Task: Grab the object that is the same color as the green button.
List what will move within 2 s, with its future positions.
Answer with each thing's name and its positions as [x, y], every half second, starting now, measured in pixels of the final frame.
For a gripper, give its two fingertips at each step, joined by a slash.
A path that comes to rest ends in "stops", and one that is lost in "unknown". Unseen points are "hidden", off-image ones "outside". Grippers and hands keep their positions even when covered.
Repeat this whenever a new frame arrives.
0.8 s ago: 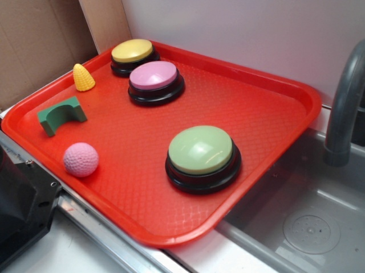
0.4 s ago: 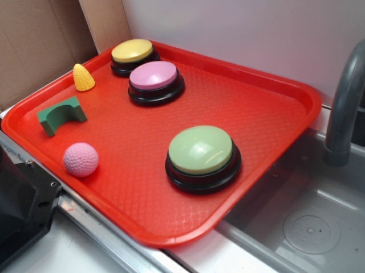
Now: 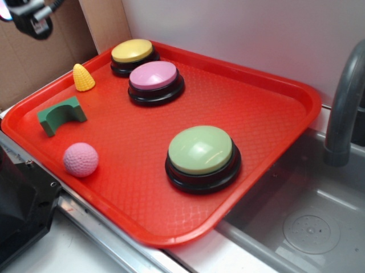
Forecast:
robot's right gripper: [21, 24]/[48, 39] [41, 82]/[63, 97] [53, 94]/[76, 109] [53, 94]/[76, 109] [55, 115]/[69, 125]

